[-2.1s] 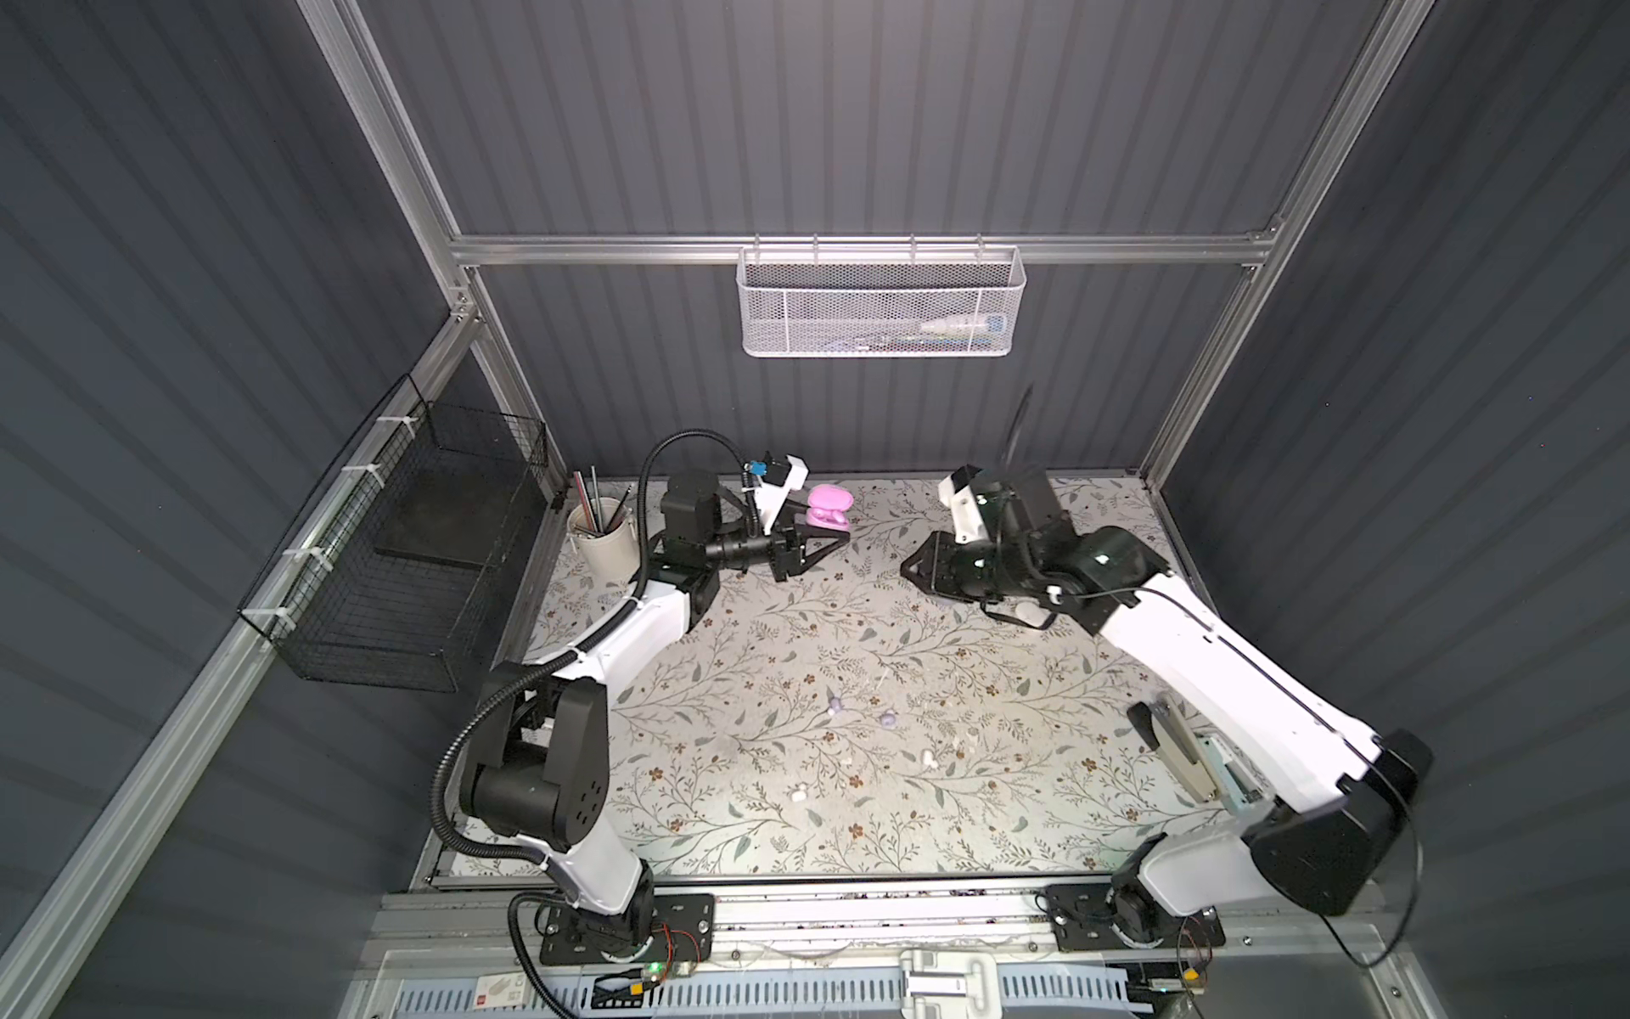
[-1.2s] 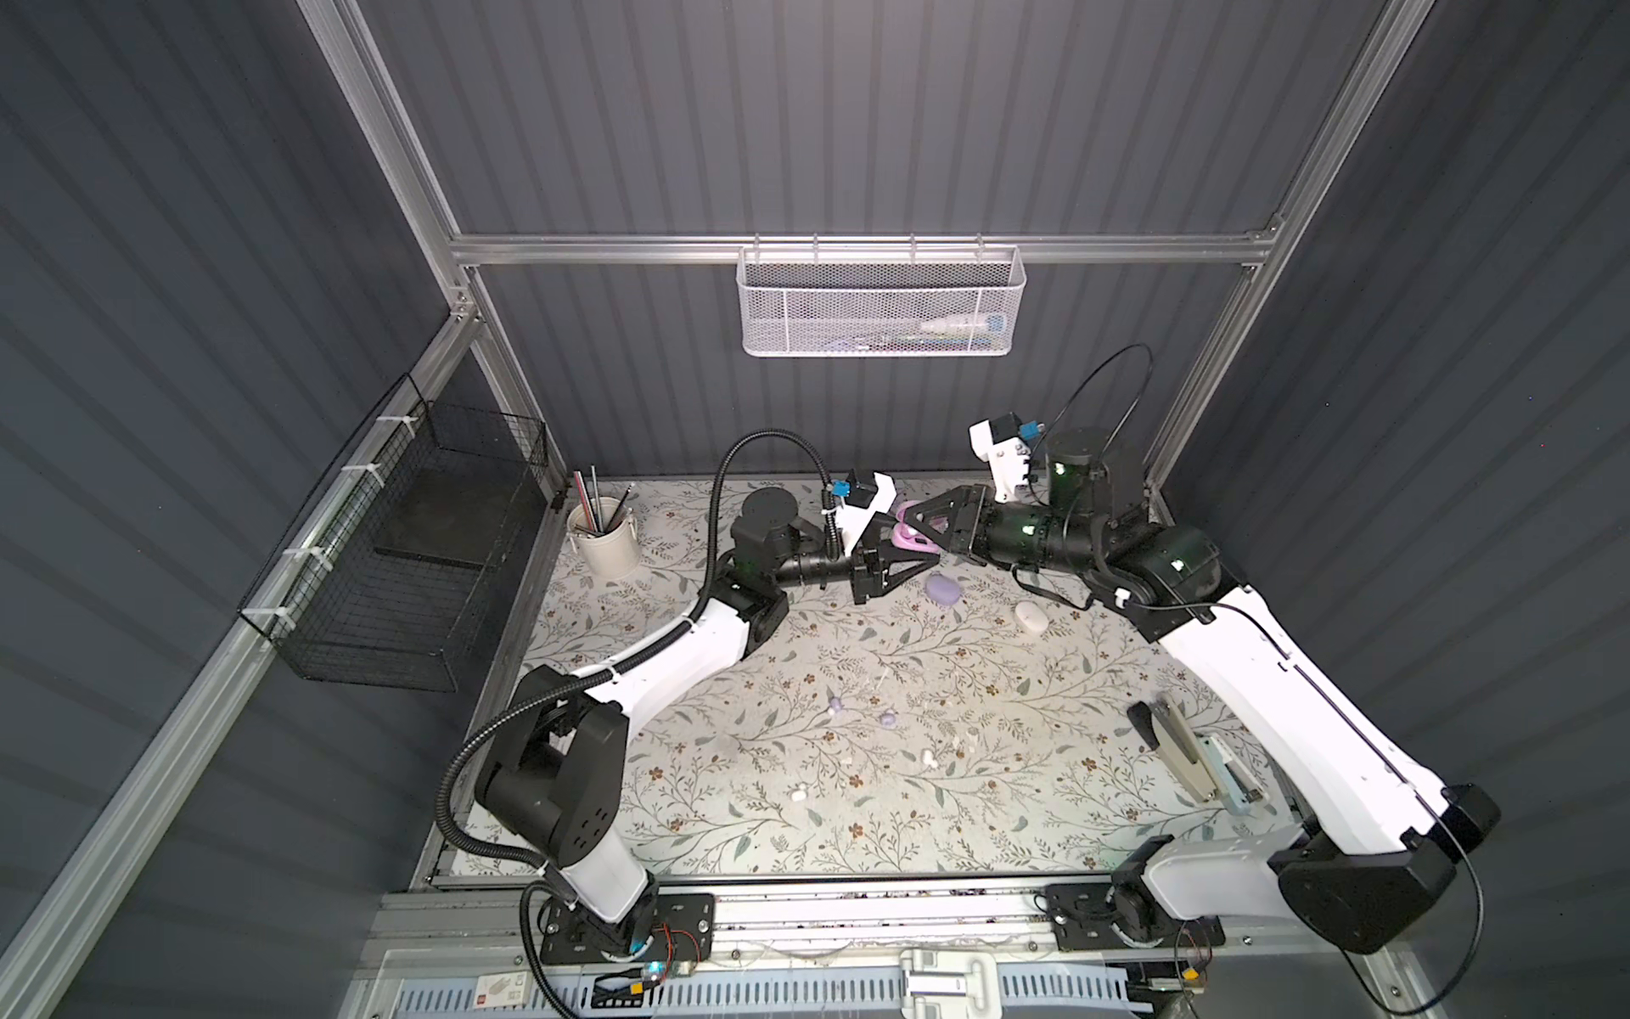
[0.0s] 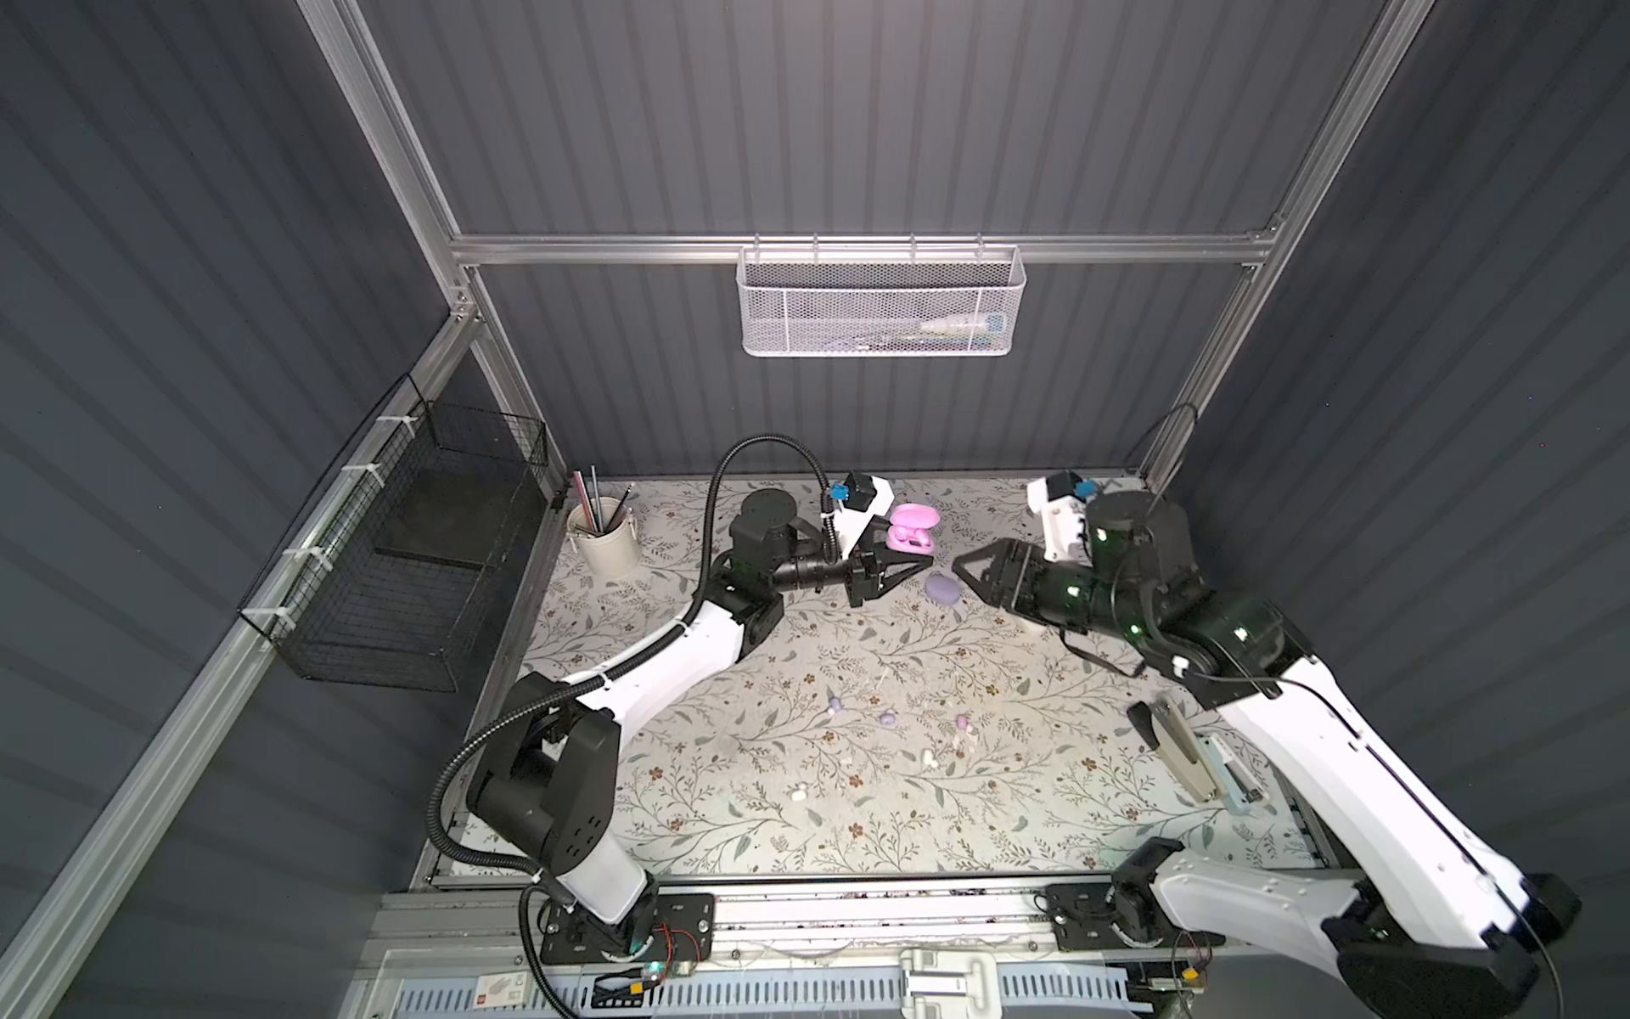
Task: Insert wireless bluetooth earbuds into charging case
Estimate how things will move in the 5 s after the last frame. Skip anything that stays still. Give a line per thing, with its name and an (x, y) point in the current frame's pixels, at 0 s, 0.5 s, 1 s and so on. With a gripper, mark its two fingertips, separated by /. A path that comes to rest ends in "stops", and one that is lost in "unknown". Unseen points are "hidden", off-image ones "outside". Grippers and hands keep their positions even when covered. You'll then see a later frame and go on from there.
pink charging case: (912, 527) (894, 548) (881, 562) (875, 567) (873, 566) (871, 568) (871, 568) (873, 566) (878, 557) (903, 548) (928, 549)
pink earbud: (963, 726) (963, 726) hidden hidden hidden hidden hidden hidden hidden (947, 556) (925, 540)
left gripper: (935, 558)/(927, 548) (914, 578)/(907, 568) (902, 595)/(894, 584) (895, 600)/(887, 589) (894, 600)/(886, 589) (894, 601)/(886, 591) (894, 601)/(886, 591) (896, 599)/(888, 589) (901, 591)/(893, 580) (926, 579)/(918, 569) (954, 580)/(946, 570)
right gripper: (953, 560)/(953, 568) (958, 695)/(963, 703) (950, 712)/(961, 716) (949, 723)/(963, 724) (950, 723)/(964, 724) (950, 719)/(961, 721) (948, 720)/(956, 723) (948, 715)/(955, 717) (960, 634)/(961, 640) (949, 551)/(949, 558) (925, 532)/(925, 540)

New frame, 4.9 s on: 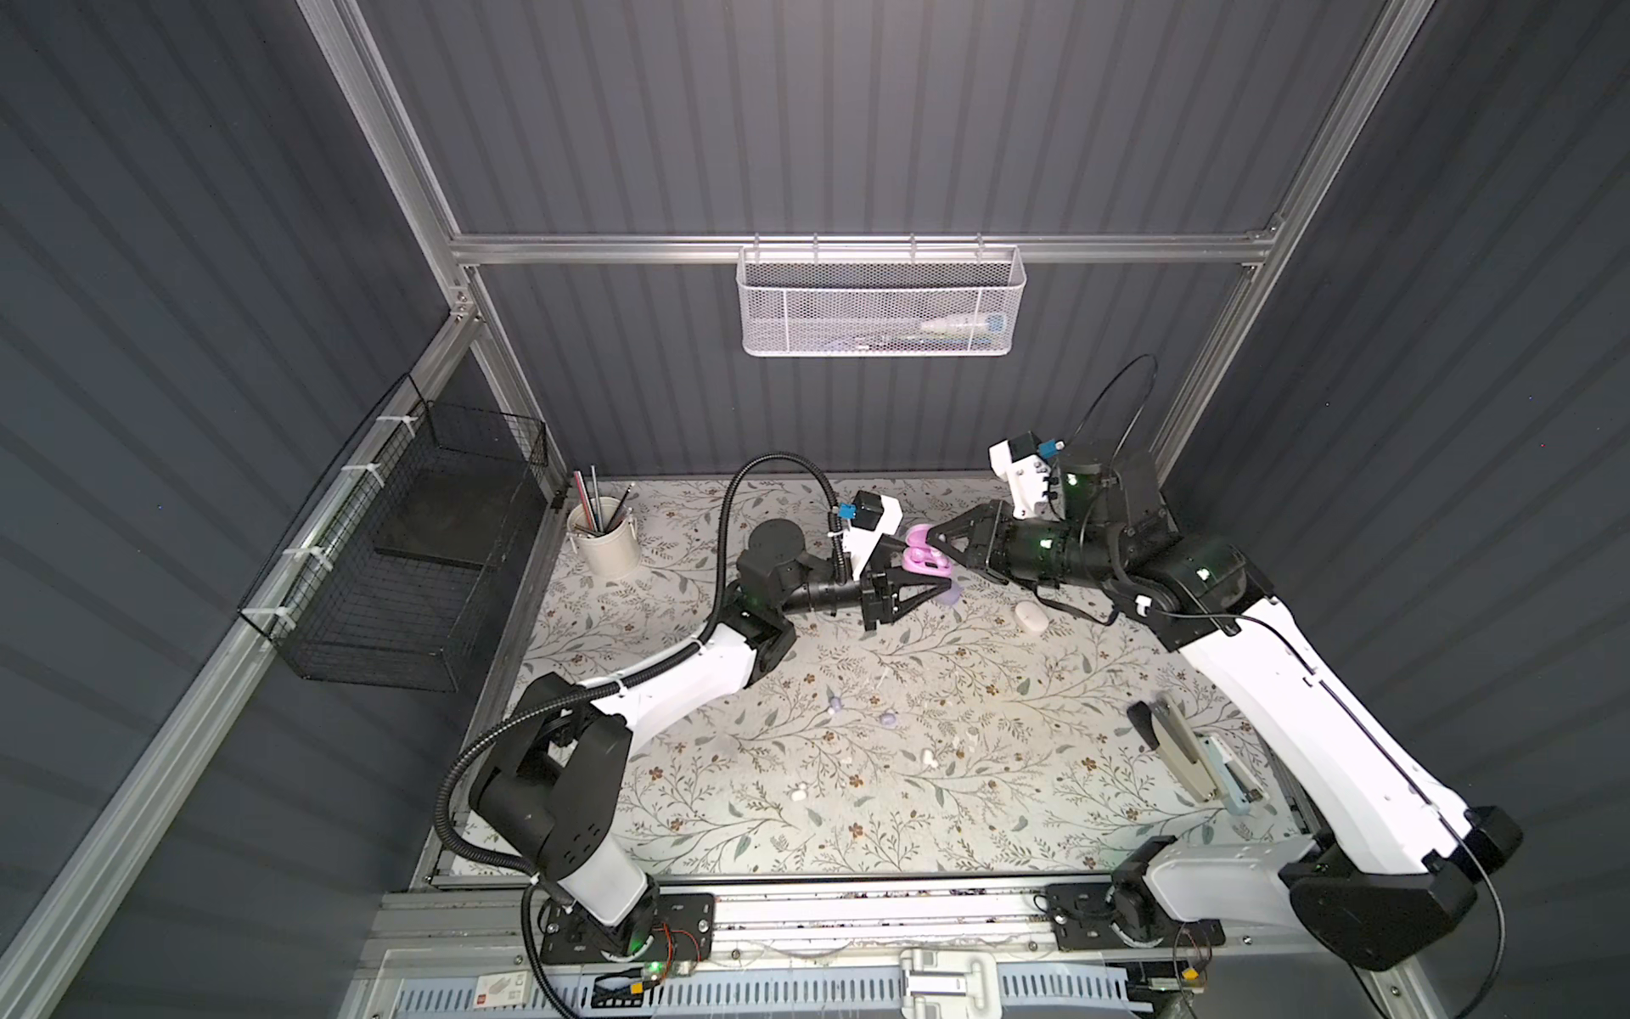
right gripper: (927, 532)/(927, 540) (919, 532)/(919, 540) (914, 533)/(914, 540) (914, 534)/(914, 542) (913, 537)/(913, 544) (914, 538)/(914, 545) (924, 544)/(927, 551) (951, 513)/(952, 520) (929, 527)/(931, 534) (922, 549)/(929, 569) (904, 551)/(923, 574)

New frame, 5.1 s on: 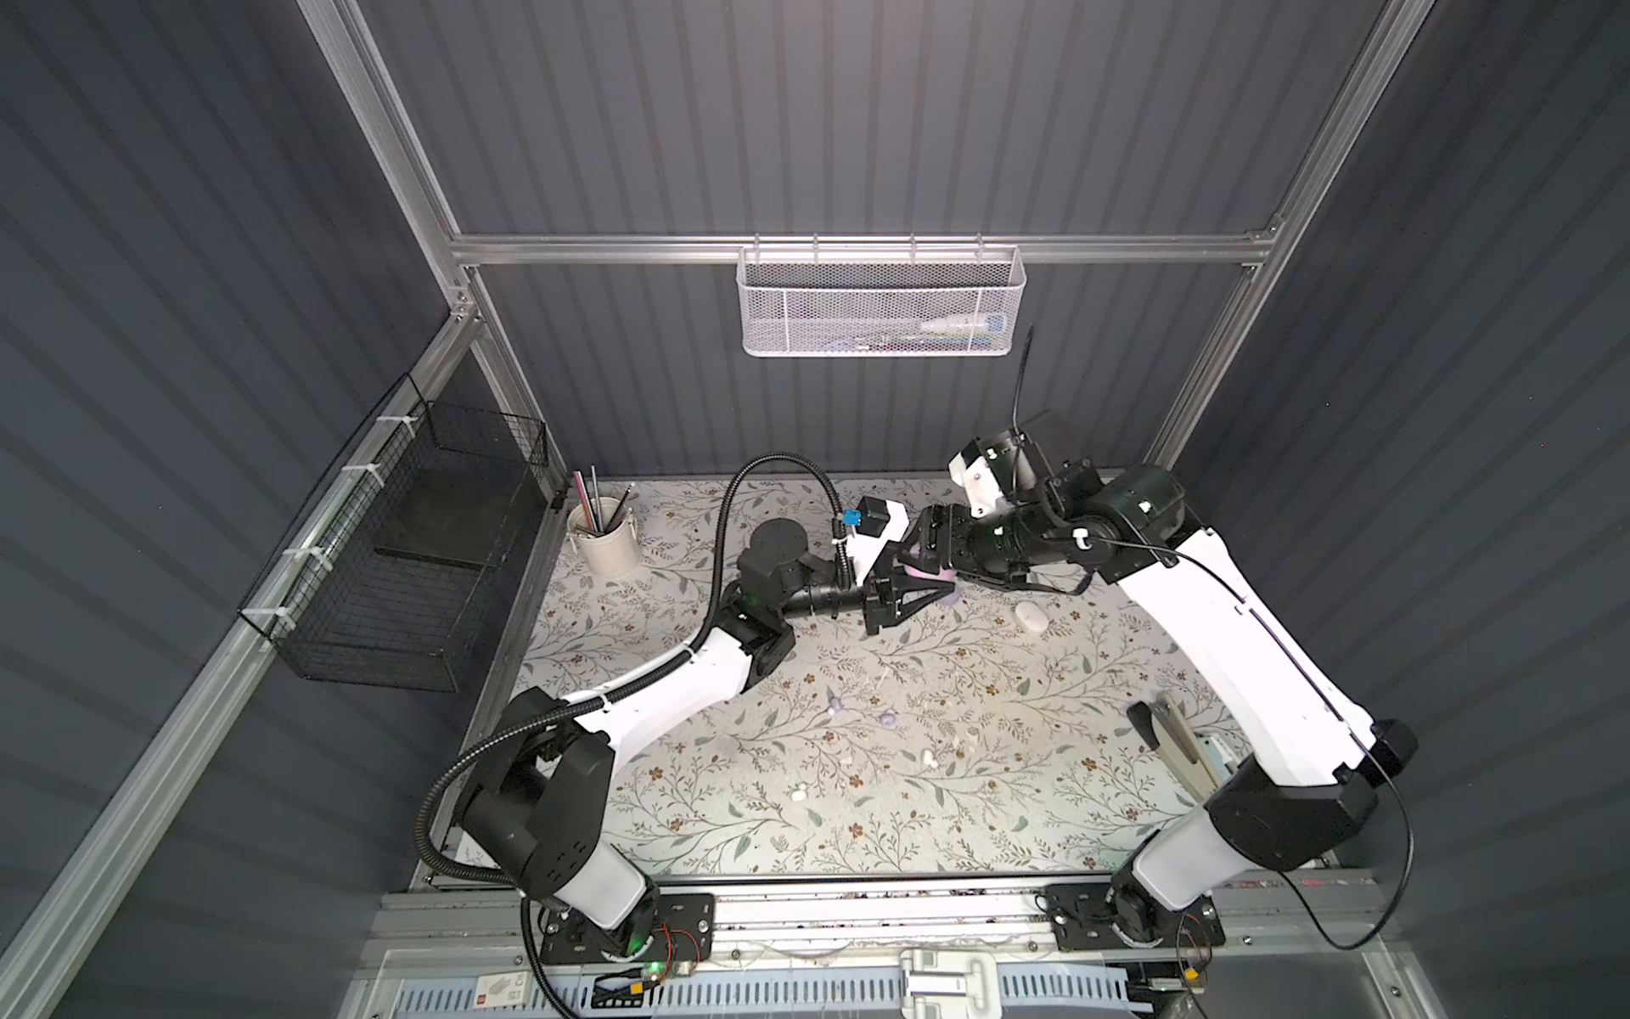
pink charging case: (930, 566) (930, 573) (1037, 655) (1053, 694) (1069, 733) stops
left gripper: (955, 586)/(945, 573) (955, 594)/(935, 566) (922, 627)/(881, 581) (900, 620)/(864, 592) (878, 613)/(847, 604) (874, 611)/(843, 606) (874, 611)/(843, 606) (868, 609)/(838, 606) (871, 605)/(840, 600) (870, 600)/(840, 596) (884, 621)/(859, 603)
right gripper: (899, 550)/(922, 573) (902, 555)/(927, 576) (1014, 637)/(1044, 662) (1025, 672)/(1065, 705) (1037, 706)/(1086, 748) (1031, 634)/(1085, 675) (1019, 578)/(1070, 629) (1011, 588)/(1054, 632) (1011, 588)/(1054, 632) (1012, 594)/(1050, 633) (992, 612)/(1028, 643)

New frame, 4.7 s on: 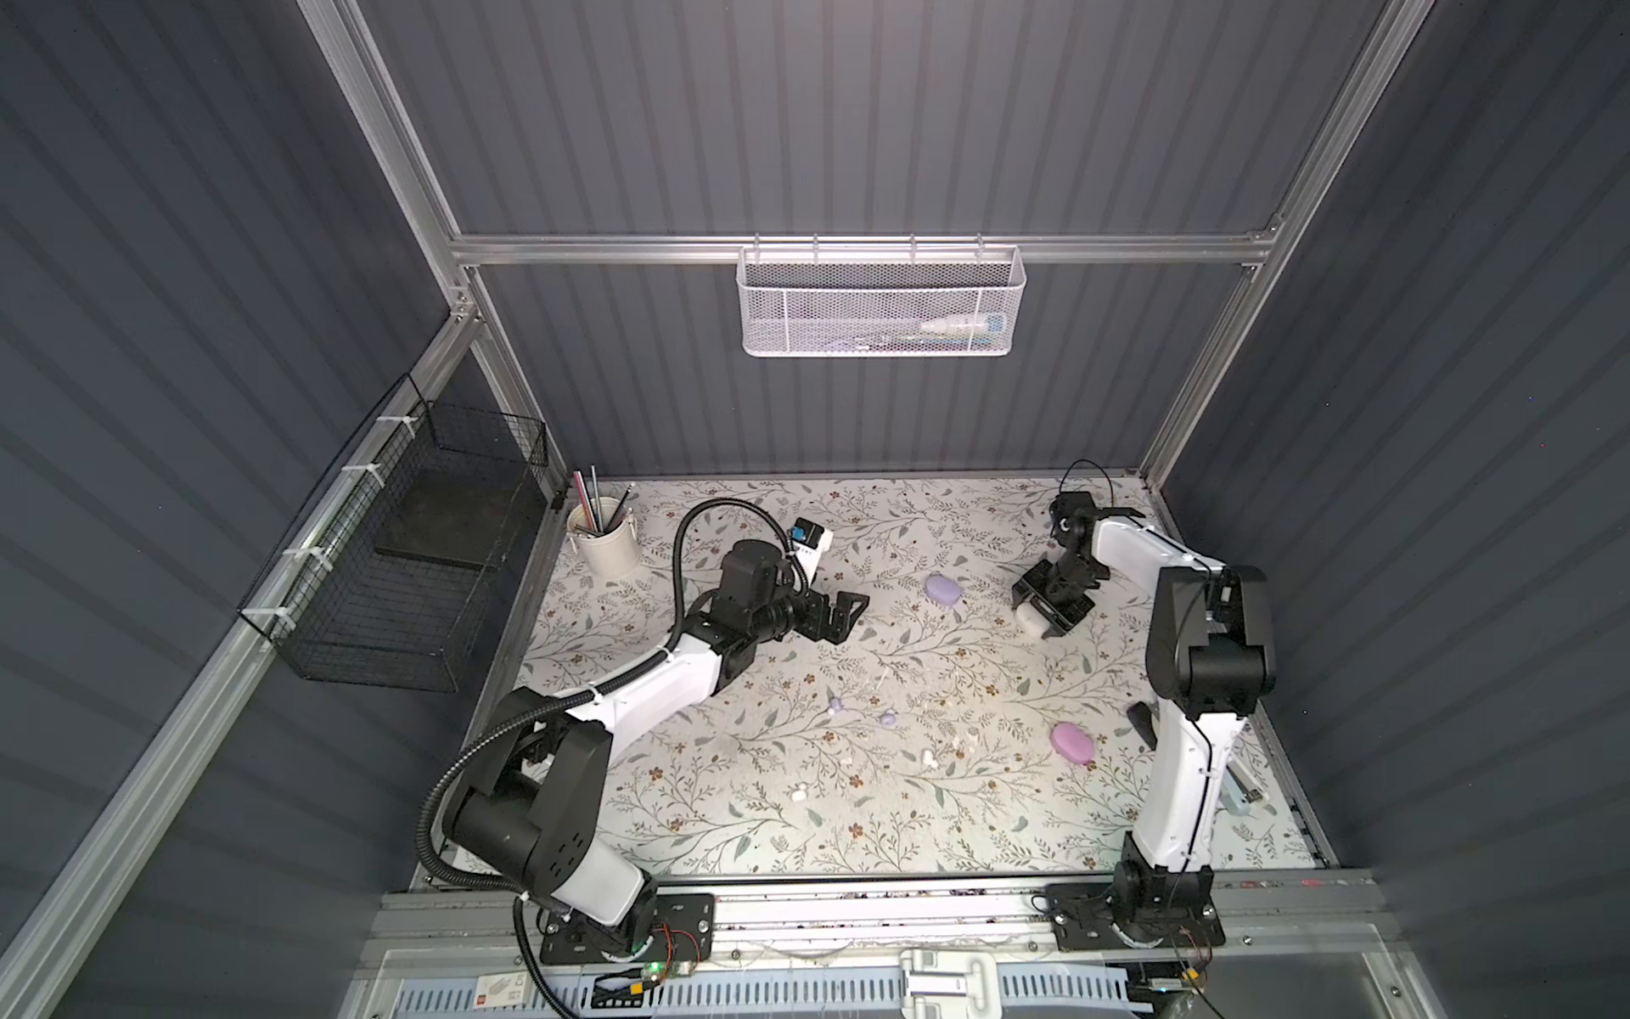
white charging case: (1029, 616) (997, 636) (965, 655) (950, 665) (942, 660) stops
left gripper: (868, 596)/(840, 594) (894, 637)/(871, 609) (919, 678)/(902, 624) (945, 701)/(932, 642) (955, 693)/(940, 647) (955, 688)/(942, 650) (955, 682)/(944, 653) stops
right gripper: (1014, 599)/(1047, 634) (977, 622)/(1015, 648) (940, 645)/(983, 662) (927, 657)/(970, 670) (925, 647)/(965, 665) (922, 646)/(964, 665) (920, 645)/(963, 665) (919, 643)/(963, 663) (920, 638)/(965, 660) (922, 632)/(968, 655) (937, 628)/(981, 655)

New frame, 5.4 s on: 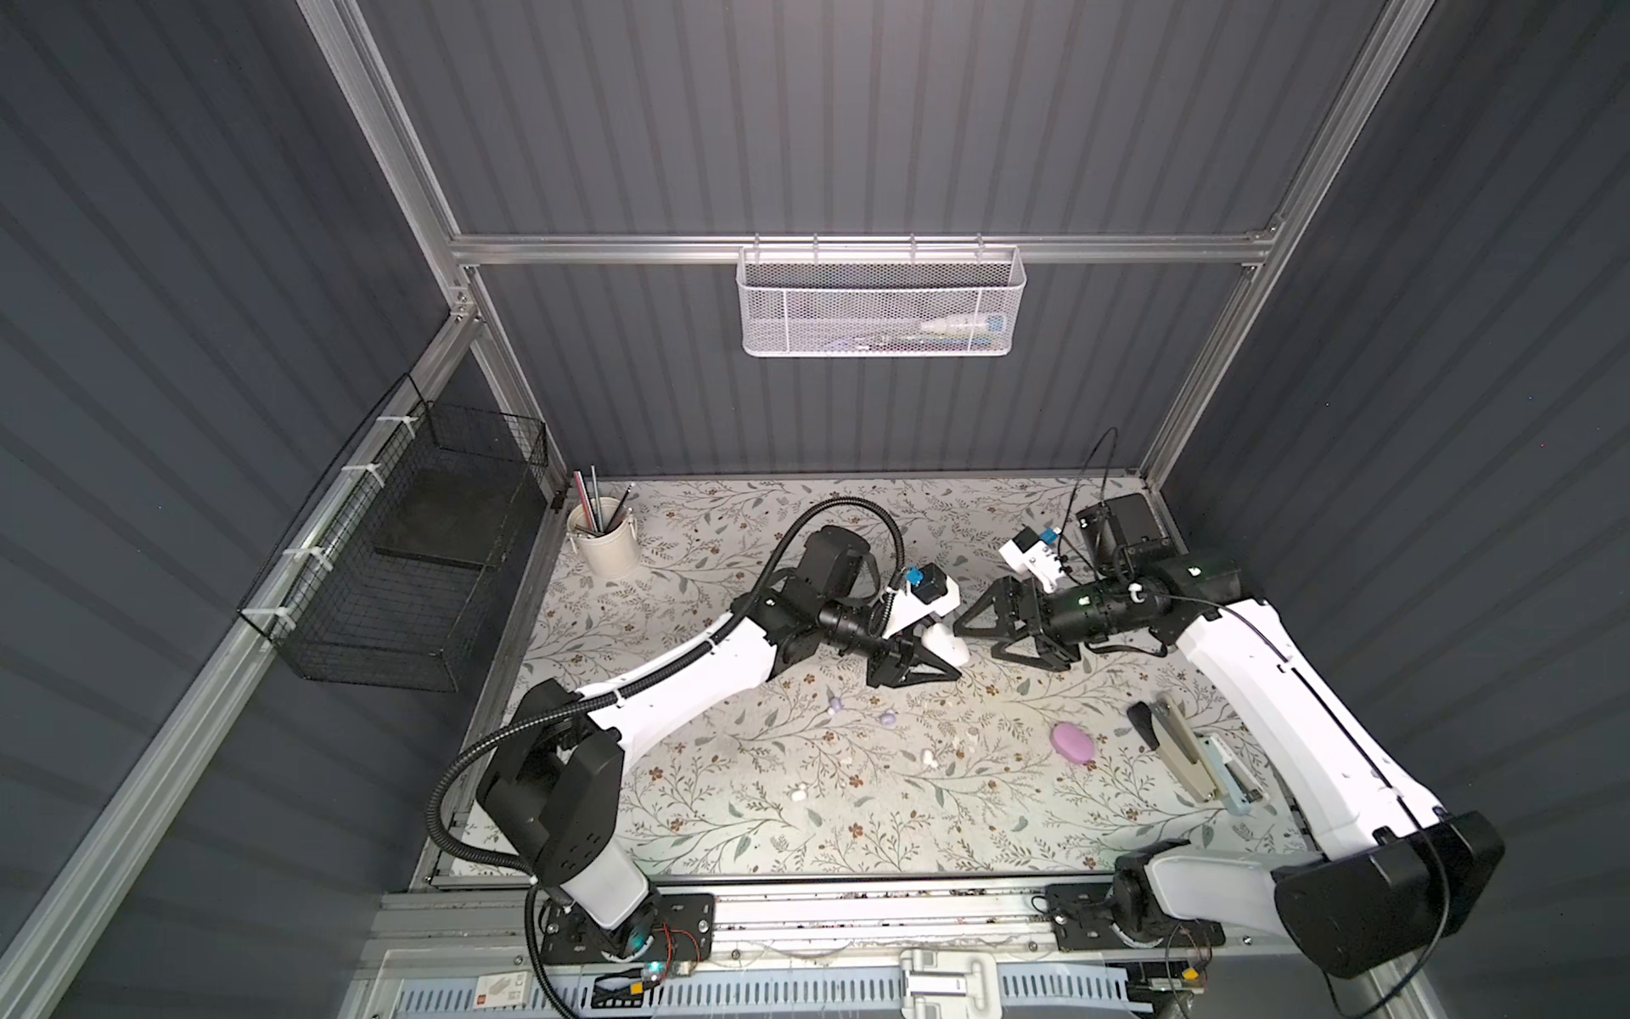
white charging case: (945, 647) (942, 647) (940, 645) (932, 639) (937, 637) (935, 632) (929, 629) (921, 626) (901, 623) (877, 618) (866, 611)
left gripper: (963, 675)/(953, 652) (960, 678)/(950, 655) (960, 680)/(950, 655) (955, 673)/(945, 652) (955, 675)/(945, 655) (953, 673)/(942, 652) (946, 671)/(937, 651) (936, 668)/(929, 648) (917, 661)/(909, 641) (895, 653)/(887, 635) (885, 644)/(877, 629)
right gripper: (953, 627)/(991, 655) (958, 667)/(963, 683) (945, 660)/(955, 673) (953, 642)/(958, 650) (958, 622)/(963, 632) (953, 627)/(958, 637) (944, 621)/(951, 631) (935, 620)/(942, 629) (928, 646)/(934, 654) (931, 706)/(939, 714) (924, 723)/(937, 728)

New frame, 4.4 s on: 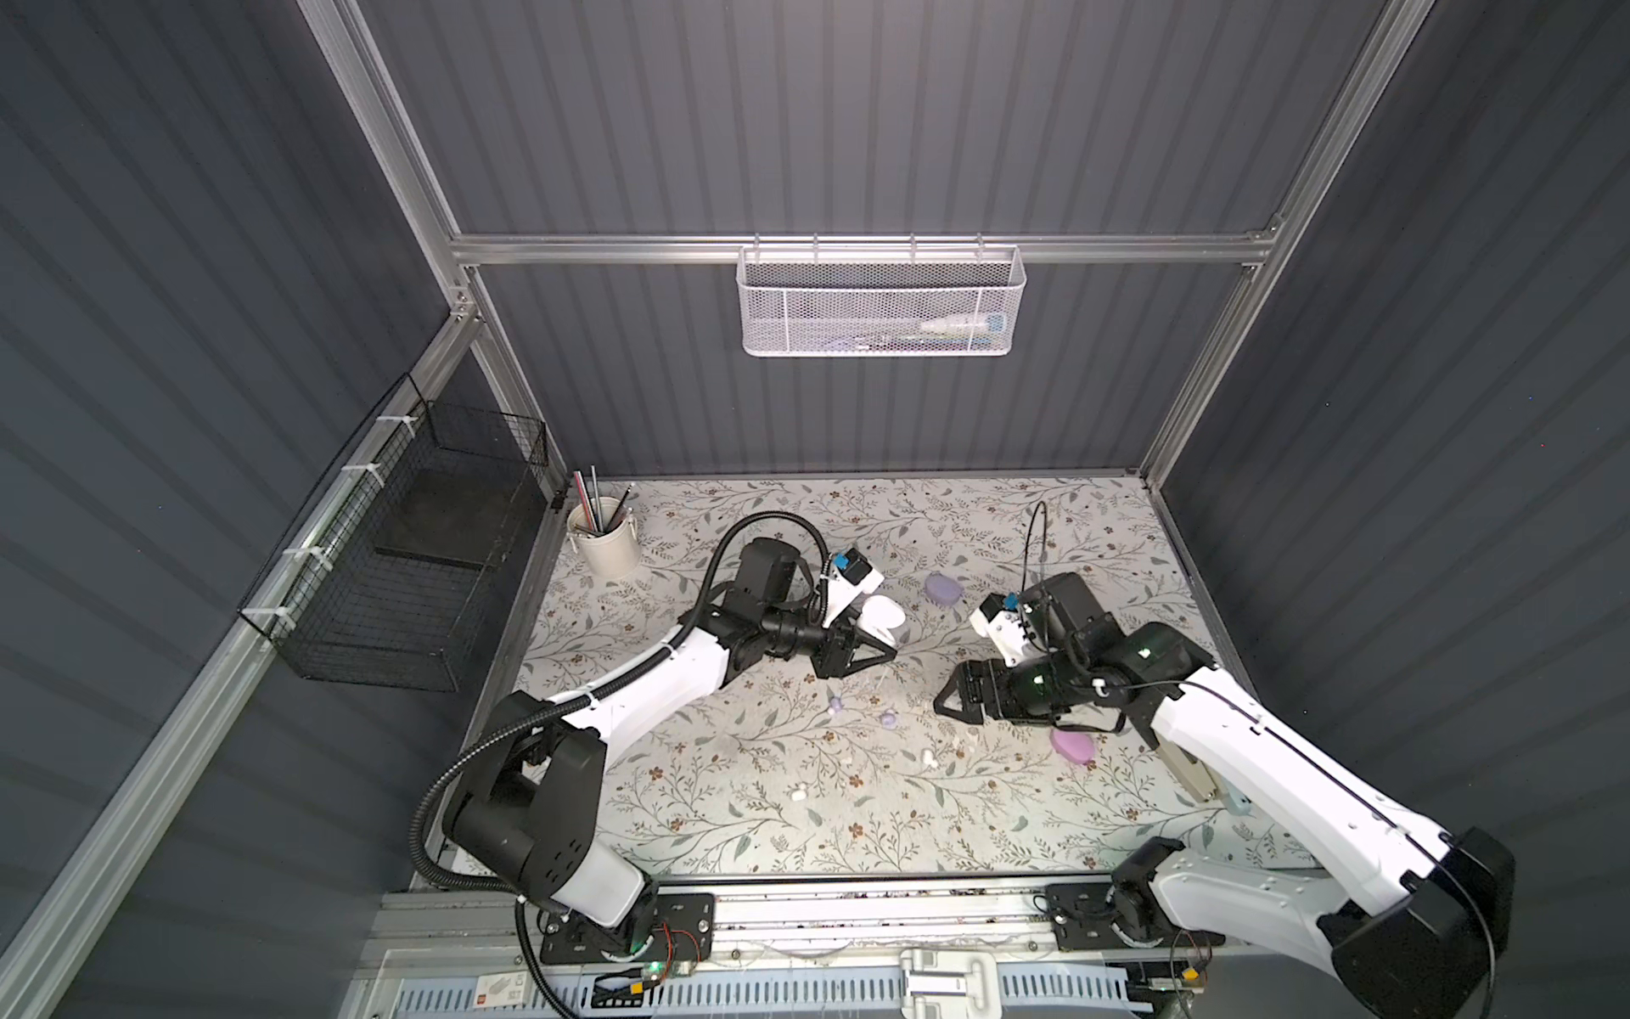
white charging case: (879, 619) (868, 612) (857, 605) (850, 602) (848, 604) (848, 604) (870, 595) (914, 589) (933, 590) stops
white earbud: (927, 757) (927, 757) (927, 757) (927, 757) (927, 757) hidden hidden (953, 612) (942, 600) stops
left gripper: (896, 655)/(889, 637) (887, 646)/(879, 630) (877, 637)/(869, 623) (870, 633)/(863, 620) (868, 634)/(861, 622) (868, 634)/(861, 622) (891, 628)/(884, 614) (932, 626)/(924, 610) (954, 631)/(946, 613) stops
right gripper: (932, 703)/(940, 711) (925, 720)/(938, 725) (918, 736)/(936, 740) (916, 750)/(933, 752) (920, 752)/(930, 753) (922, 739)/(930, 741) (942, 673)/(947, 678) (955, 609)/(955, 617) (943, 597)/(945, 605) stops

